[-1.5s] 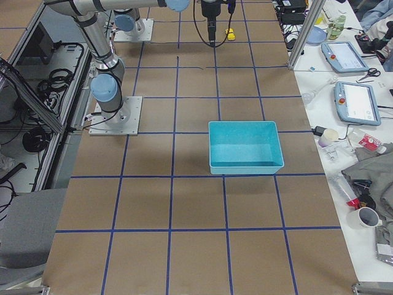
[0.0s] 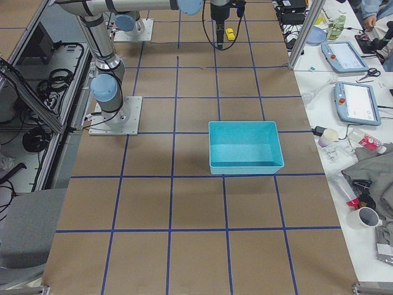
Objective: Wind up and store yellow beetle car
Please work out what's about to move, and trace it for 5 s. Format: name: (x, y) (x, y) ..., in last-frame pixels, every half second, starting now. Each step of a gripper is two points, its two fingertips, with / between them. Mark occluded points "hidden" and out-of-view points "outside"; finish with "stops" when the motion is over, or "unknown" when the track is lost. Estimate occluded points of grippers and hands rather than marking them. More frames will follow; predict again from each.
robot's left gripper: outside outside outside outside outside outside/(223, 0) (216, 9)/(230, 11) (221, 20)/(234, 20) (223, 26)/(236, 26) (223, 31)/(235, 31) (222, 33)/(234, 32)

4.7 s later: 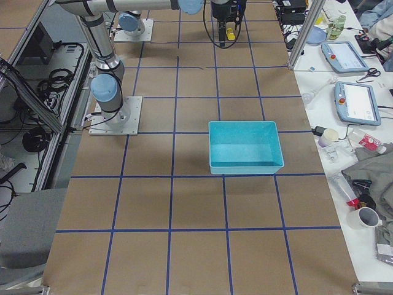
yellow beetle toy car: (230, 34) (230, 34) (231, 34) (235, 34) (235, 38) (233, 43) (232, 44) (233, 43) (232, 41) (232, 38) (232, 33)
robot's left gripper: (222, 32)/(234, 32) (222, 33)/(234, 33) (227, 33)/(234, 33) (232, 33)/(238, 32) (231, 42)/(237, 41) (229, 44)/(235, 44) (228, 43)/(234, 43) (229, 42)/(234, 42) (230, 39)/(235, 39) (229, 36)/(235, 36) (229, 31)/(234, 31)

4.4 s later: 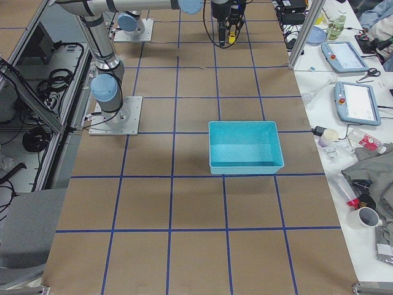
yellow beetle toy car: (232, 38) (232, 34) (232, 30) (231, 31) (231, 38) (230, 44) (228, 62) (226, 94) (223, 117) stops
robot's left gripper: (229, 36)/(234, 37) (229, 32)/(235, 32) (228, 29)/(234, 29) (228, 27)/(233, 27) (228, 25)/(234, 26) (227, 20)/(240, 20) (231, 9)/(242, 11) outside/(240, 1) outside outside outside
robot's right gripper: (222, 34)/(222, 46) (222, 34)/(222, 46) (222, 34)/(222, 46) (222, 34)/(222, 46) (222, 34)/(222, 46) (222, 34)/(222, 46) (222, 34)/(222, 46) (222, 34)/(222, 46) (222, 34)/(223, 46) (220, 42)/(227, 53) (223, 75)/(239, 84)

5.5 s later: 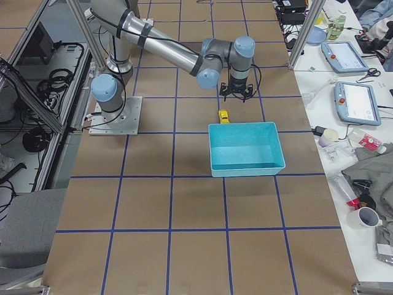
yellow beetle toy car: (223, 117) (223, 117) (224, 117) (226, 117) (232, 113) (240, 107) (243, 116) (243, 131) (243, 147) (242, 151) (242, 151)
robot's right gripper: (226, 100)/(243, 102) (220, 108)/(237, 107) (219, 112)/(235, 111) (219, 115)/(234, 114) (223, 116)/(231, 115) (235, 104)/(244, 103) (246, 116)/(256, 116) (241, 139)/(249, 140) (239, 146)/(247, 145) (238, 142)/(252, 142) (231, 95)/(249, 99)

